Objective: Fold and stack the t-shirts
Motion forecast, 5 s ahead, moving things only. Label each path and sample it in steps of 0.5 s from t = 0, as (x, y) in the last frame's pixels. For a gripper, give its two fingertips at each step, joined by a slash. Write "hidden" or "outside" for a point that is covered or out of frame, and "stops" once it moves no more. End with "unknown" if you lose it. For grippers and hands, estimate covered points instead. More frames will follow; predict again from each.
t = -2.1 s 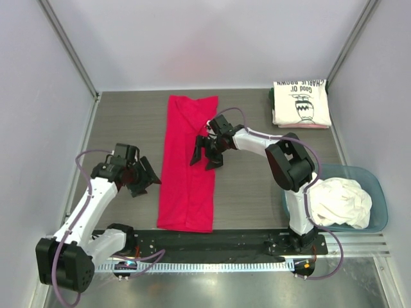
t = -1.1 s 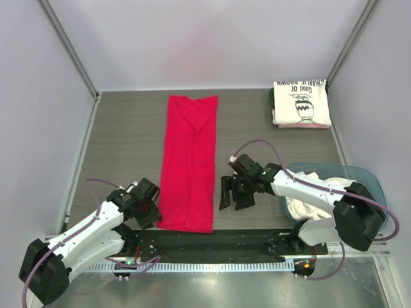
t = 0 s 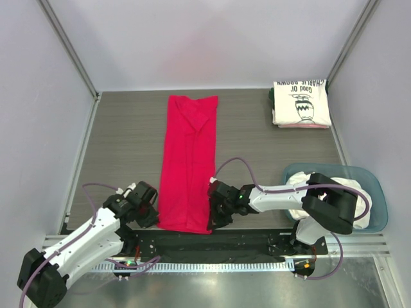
red t-shirt: (189, 164) (188, 156) (189, 141) (189, 139) stops
robot's left gripper: (157, 221)/(157, 221) (157, 198)/(157, 198) (160, 159)/(160, 159) (163, 144)/(163, 144) (164, 139)/(164, 139) (162, 124)/(170, 121) (151, 151)/(160, 146) (158, 173)/(166, 167) (157, 176)/(164, 171) (159, 178)/(163, 174) (162, 175)/(162, 175)
robot's right gripper: (209, 229)/(209, 229) (206, 202)/(206, 202) (211, 159)/(211, 159) (212, 148)/(212, 148) (212, 146)/(212, 146) (202, 127)/(214, 131) (194, 152)/(207, 154) (209, 174)/(221, 177) (211, 176)/(215, 177) (211, 177)/(212, 177) (211, 177)/(211, 177)

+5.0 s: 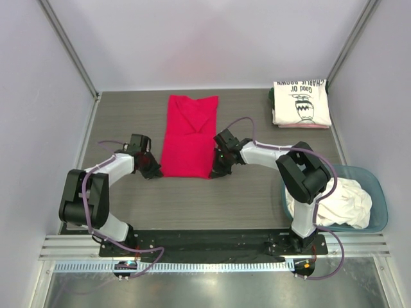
red t-shirt: (189, 137) (197, 152) (199, 162) (199, 158) (199, 156) (200, 152) (196, 149) (195, 149) (195, 155) stops
robot's left gripper: (162, 175)/(162, 175) (168, 184)/(168, 184) (161, 181)/(161, 181) (168, 154)/(168, 154) (168, 135)/(168, 135) (171, 130)/(171, 130) (154, 126)/(165, 120) (144, 152)/(155, 145) (136, 173)/(147, 168) (128, 179)/(140, 174) (129, 178)/(141, 172)
robot's right gripper: (211, 177)/(211, 177) (224, 188)/(224, 188) (231, 186)/(231, 186) (237, 160)/(237, 160) (232, 142)/(232, 142) (230, 134)/(230, 134) (226, 122)/(239, 127) (221, 165)/(228, 167) (208, 181)/(217, 183) (220, 152)/(236, 158) (220, 144)/(233, 150)

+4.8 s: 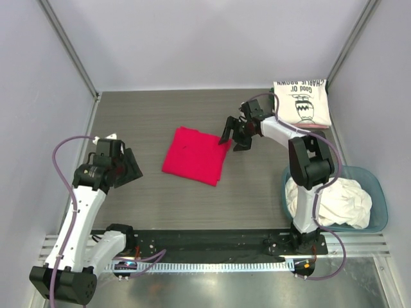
red t-shirt: (195, 156) (195, 156) (191, 157) (197, 157) (229, 146) (269, 128) (275, 108) (279, 95) (290, 98) (292, 94) (295, 99)
robot's left gripper: (129, 179)/(141, 173) (128, 177)/(140, 171) (128, 177)/(139, 171) (126, 177)/(137, 171) (121, 175)/(132, 169) stops
robot's right gripper: (220, 144)/(234, 150) (222, 143)/(229, 146) (219, 147)/(219, 147) (226, 147)/(226, 147) (250, 126)/(251, 126) (278, 107)/(279, 107) (288, 85)/(289, 85) (294, 73)/(295, 73) (304, 76)/(305, 76) (310, 72)/(310, 72) (315, 76)/(316, 76)

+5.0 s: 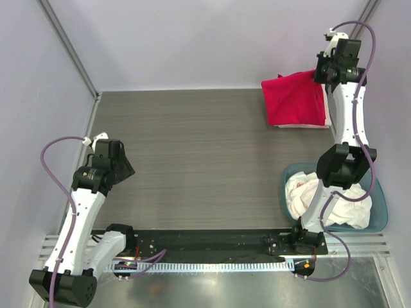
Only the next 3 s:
red t-shirt: (295, 99) (298, 96) (301, 96) (303, 97) stops
robot's right gripper: (315, 76)/(316, 76) (318, 69)/(319, 69) (326, 72)/(327, 72) (321, 76)/(341, 84) (333, 57)/(353, 71) (294, 108)/(312, 122) (275, 156)/(292, 170)

